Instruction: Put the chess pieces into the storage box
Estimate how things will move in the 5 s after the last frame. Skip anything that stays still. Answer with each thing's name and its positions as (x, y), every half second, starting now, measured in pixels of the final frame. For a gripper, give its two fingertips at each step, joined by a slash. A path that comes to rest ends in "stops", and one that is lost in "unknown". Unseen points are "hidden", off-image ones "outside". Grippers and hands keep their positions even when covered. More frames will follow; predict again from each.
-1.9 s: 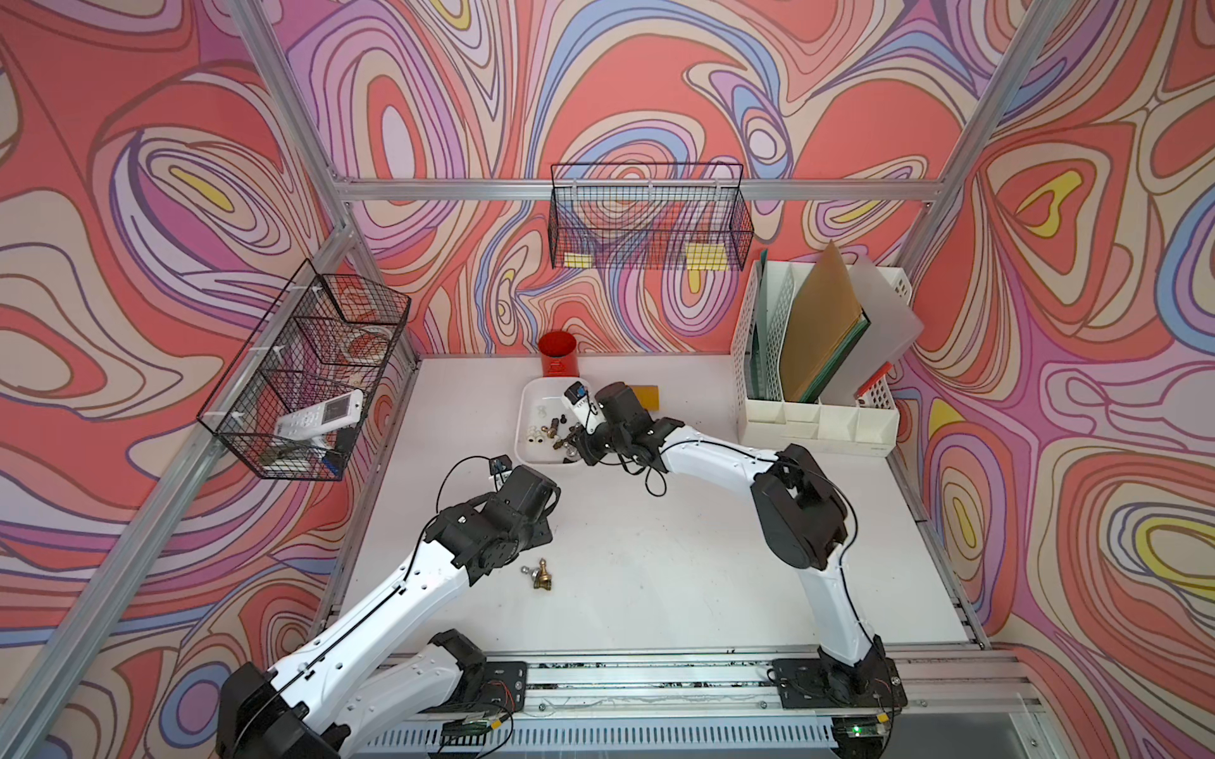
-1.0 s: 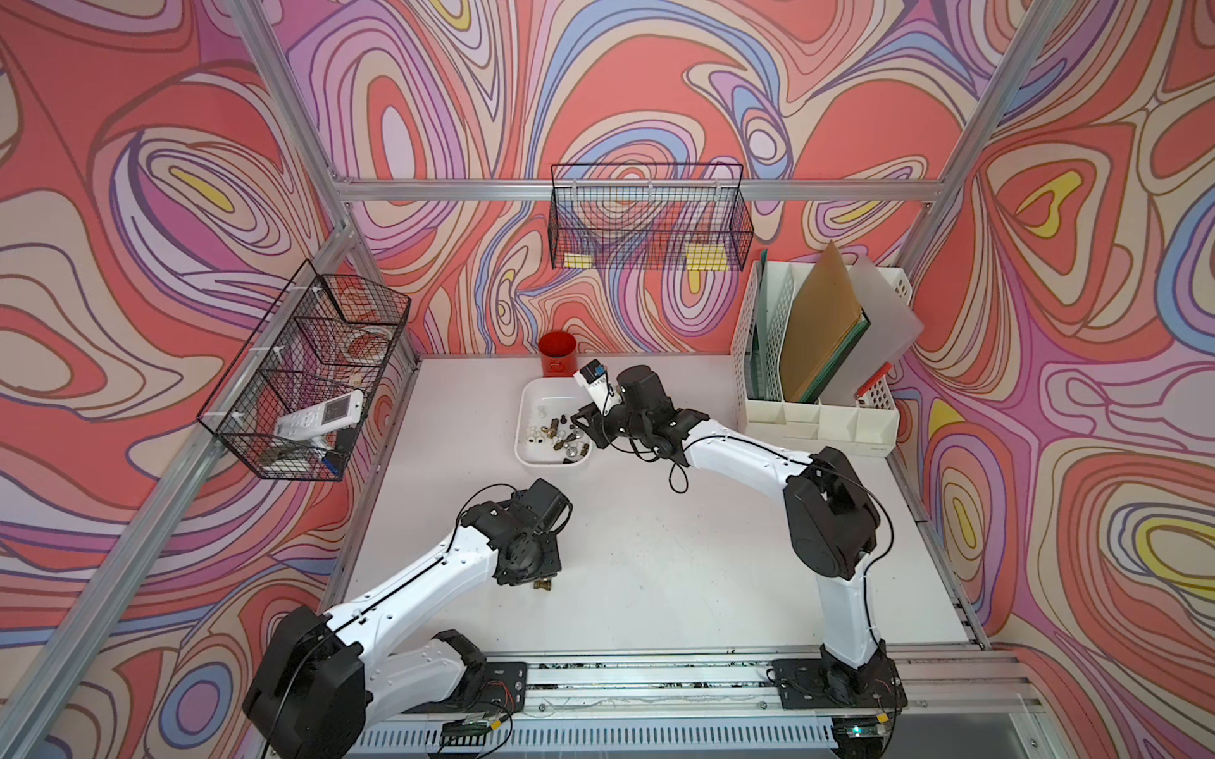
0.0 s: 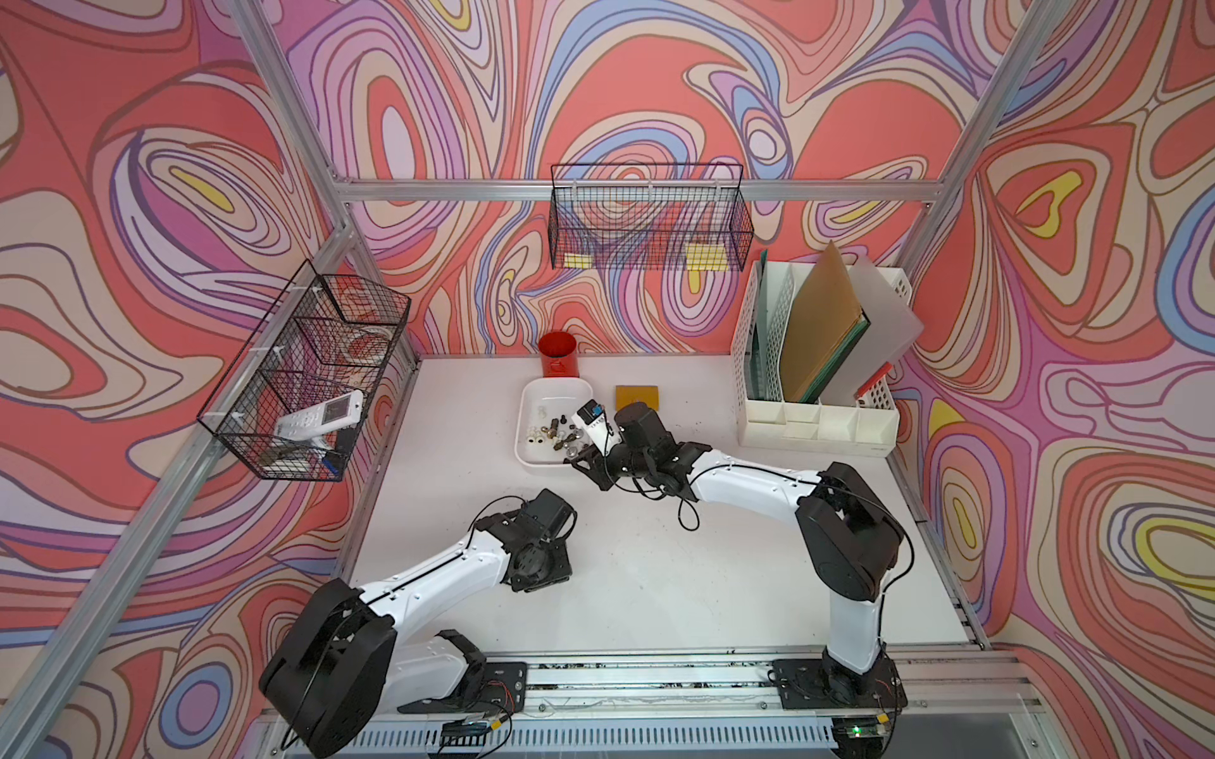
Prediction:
robot's left gripper: (546, 578)/(562, 573) (552, 569)/(568, 564) (550, 573)/(565, 569) (545, 577)/(560, 574) (555, 506)/(571, 505) (556, 415)/(569, 414) (552, 399)/(562, 398) (533, 418)/(547, 416) (535, 517)/(548, 511) (540, 526)/(553, 518) (523, 526)/(536, 518)
robot's right gripper: (571, 464)/(578, 457) (571, 480)/(577, 474) (571, 484)/(577, 478) (572, 486)/(578, 479) (600, 462)/(607, 457) (611, 453)/(620, 448) (599, 470)/(606, 465) (549, 548)/(558, 531) (560, 574)/(568, 556) (561, 577)/(569, 558) (564, 551)/(575, 534)

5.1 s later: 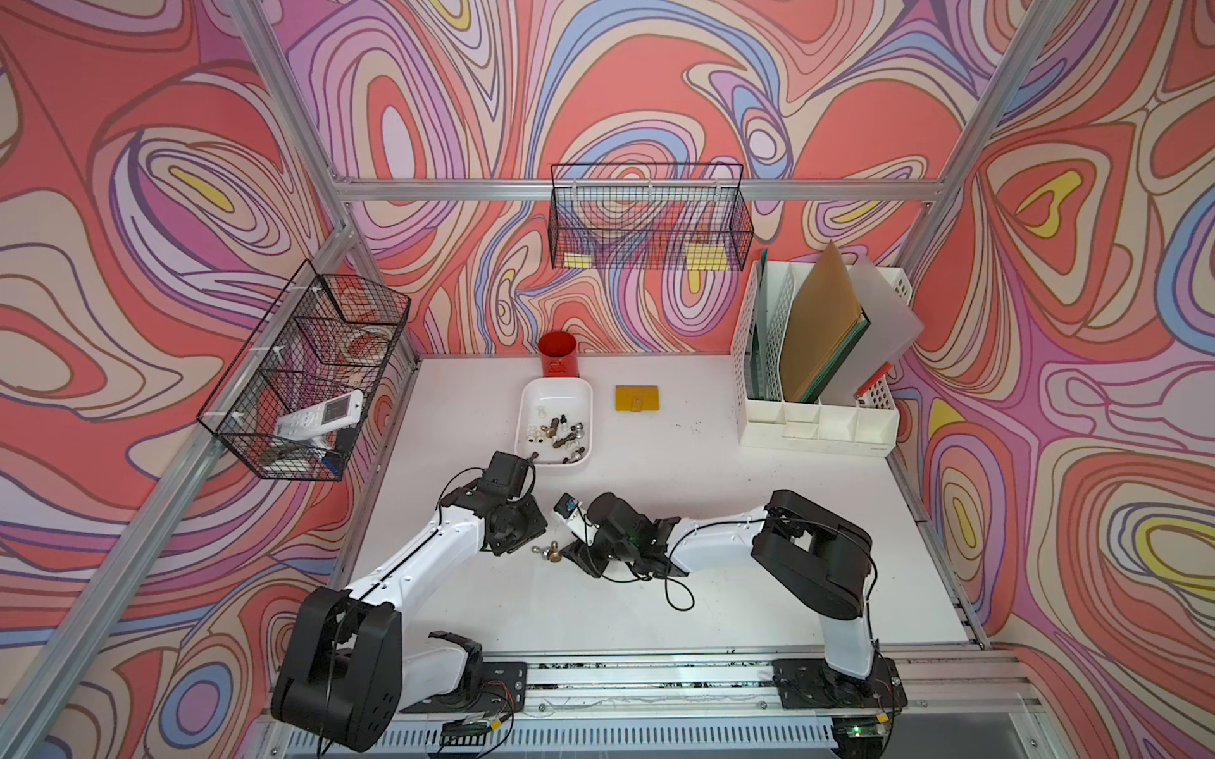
silver chess piece: (539, 550) hidden hidden hidden hidden hidden hidden hidden hidden hidden (545, 412)
robot's left gripper: (526, 536)/(540, 527) (532, 561)/(545, 551) (539, 556)/(546, 551) (537, 555)/(541, 551) (532, 555)/(536, 552) (520, 564)/(525, 561) (518, 514)/(523, 510) (534, 422)/(539, 421) (543, 392)/(548, 392) (540, 390)/(553, 388) (508, 379)/(525, 375)
robot's right gripper: (562, 553)/(573, 536) (554, 567)/(565, 547) (546, 575)/(555, 554) (541, 574)/(546, 554) (541, 572)/(545, 553) (541, 575)/(546, 556) (560, 572)/(566, 553) (582, 526)/(591, 510) (581, 523)/(590, 507) (576, 520)/(584, 505) (556, 529)/(560, 513)

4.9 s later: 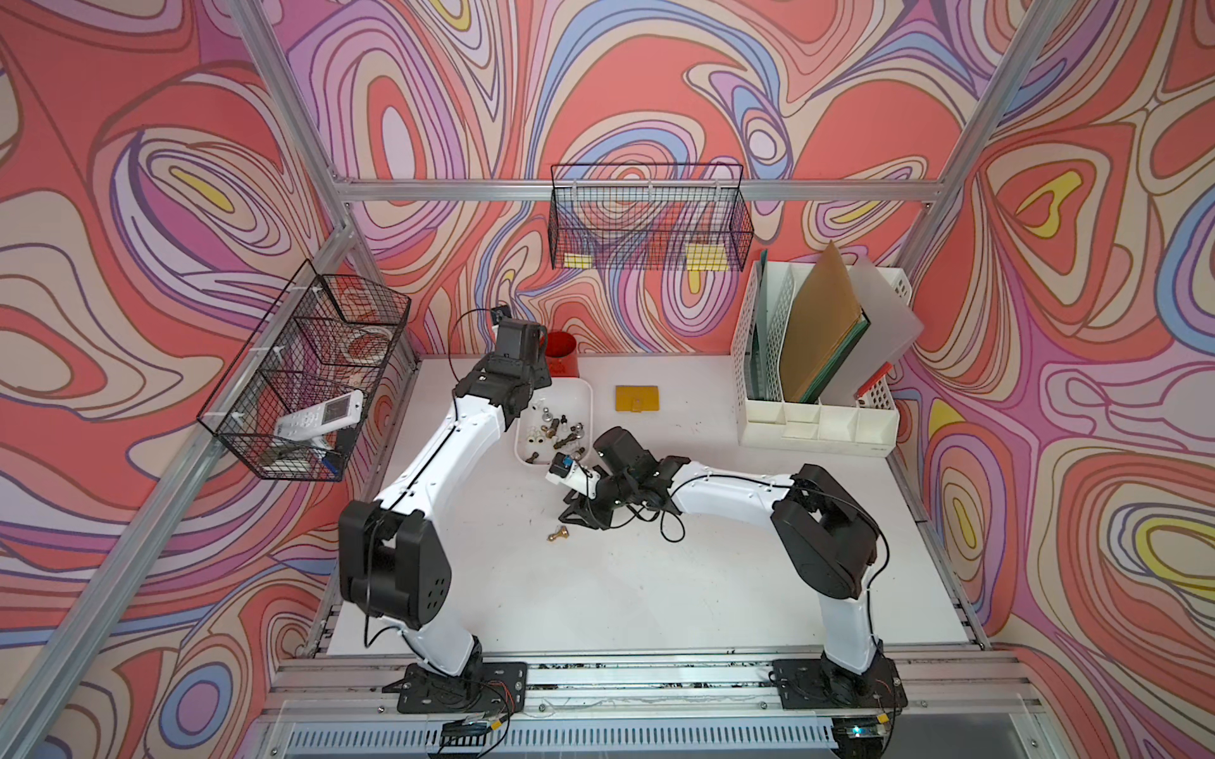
gold chess piece: (558, 535) hidden hidden (571, 497) (564, 429) (560, 410) (573, 405) stops
robot's left gripper: (515, 367)/(531, 363) (485, 468)/(503, 464) (474, 473)/(494, 470) (471, 475)/(491, 471) (471, 477)/(491, 473) (478, 479)/(498, 475) (480, 475)/(499, 470) (470, 458)/(488, 455) (474, 461)/(490, 460) (468, 462)/(510, 460) (465, 461)/(510, 459)
robot's right gripper: (560, 520)/(565, 504) (567, 549)/(568, 530) (568, 551)/(568, 540) (571, 541)/(573, 531) (558, 425)/(563, 420) (552, 406)/(559, 399) (563, 396)/(575, 387) (713, 399)/(731, 397) (755, 439)/(776, 438) (769, 440)/(810, 441) (766, 437)/(807, 438)

